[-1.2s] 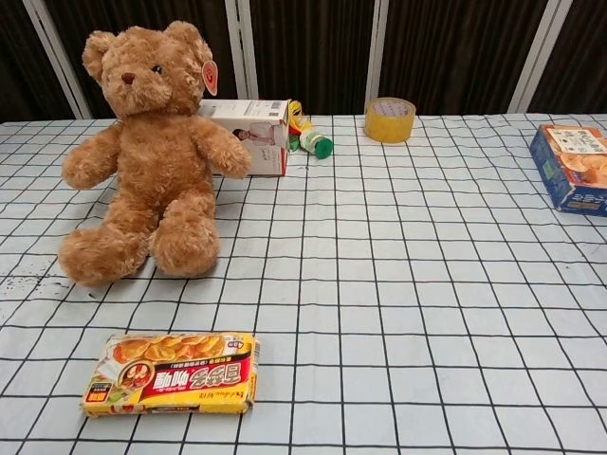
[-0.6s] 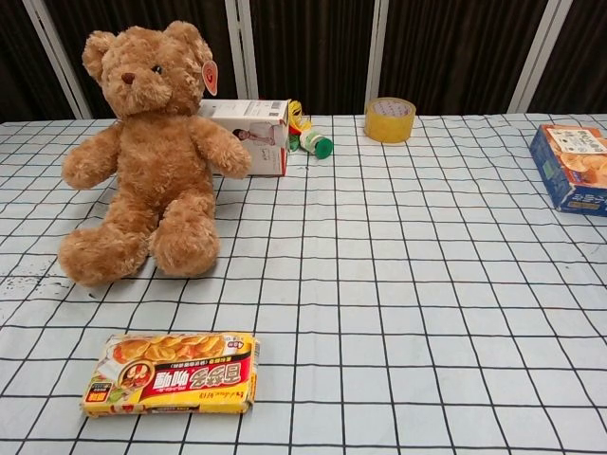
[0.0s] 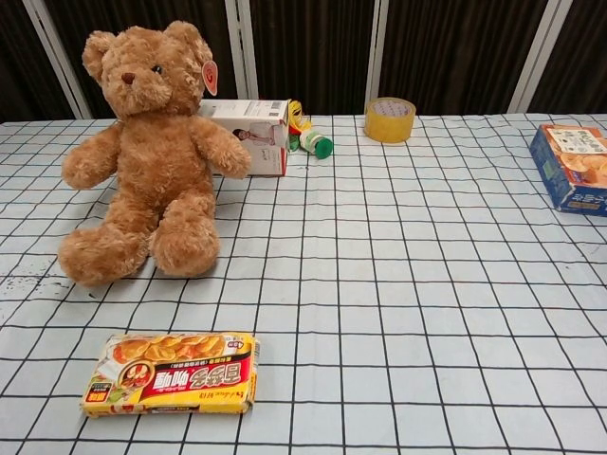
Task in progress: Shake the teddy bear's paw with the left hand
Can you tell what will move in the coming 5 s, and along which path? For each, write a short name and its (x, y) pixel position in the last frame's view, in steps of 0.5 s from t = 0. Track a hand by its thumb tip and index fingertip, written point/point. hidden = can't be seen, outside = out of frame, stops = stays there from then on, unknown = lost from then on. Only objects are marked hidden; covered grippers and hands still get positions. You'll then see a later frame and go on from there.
black robot hand with orange thumb: outside outside (76, 155)/(78, 144) (99, 152)/(94, 141) (93, 139)/(91, 131) (79, 136)/(78, 131) (77, 138)/(75, 133) (76, 149)/(74, 144) (80, 152)/(79, 147) (89, 147)/(85, 138) (86, 149)/(76, 131)

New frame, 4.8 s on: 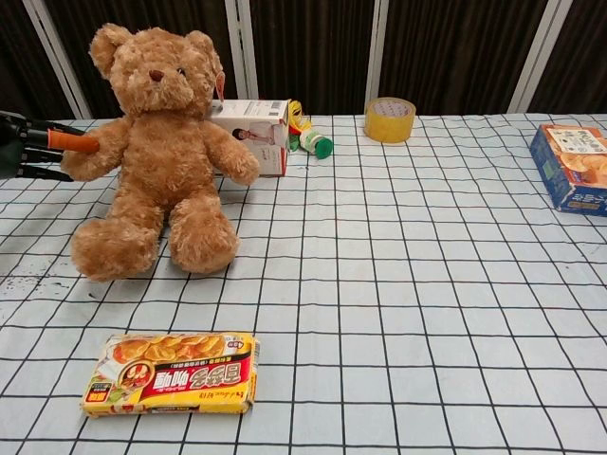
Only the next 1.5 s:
brown teddy bear: (163, 156) (155, 158) stops
black robot hand with orange thumb: (97, 146)/(88, 134) (70, 154)/(58, 128) outside outside

